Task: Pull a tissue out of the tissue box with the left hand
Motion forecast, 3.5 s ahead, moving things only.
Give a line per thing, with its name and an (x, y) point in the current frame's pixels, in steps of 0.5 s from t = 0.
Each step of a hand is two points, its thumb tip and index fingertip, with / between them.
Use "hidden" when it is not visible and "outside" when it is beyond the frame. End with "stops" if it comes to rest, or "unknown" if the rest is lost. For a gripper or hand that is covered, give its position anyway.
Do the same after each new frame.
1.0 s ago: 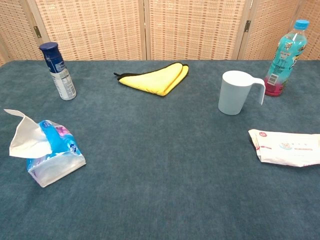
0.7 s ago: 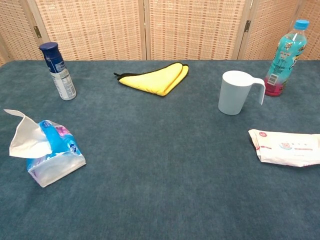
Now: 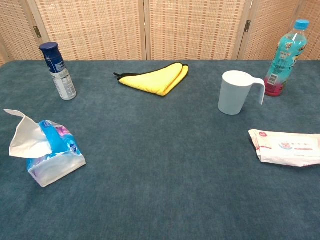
white tissue: (30, 139) (30, 139) (30, 139) (30, 139) (33, 130) (29, 110) (17, 87) (9, 107)
left black robot hand: outside (0, 139)/(19, 89) (15, 143)/(43, 98) (17, 142)/(34, 128) (22, 126)/(26, 124) (20, 103)/(23, 107) outside outside

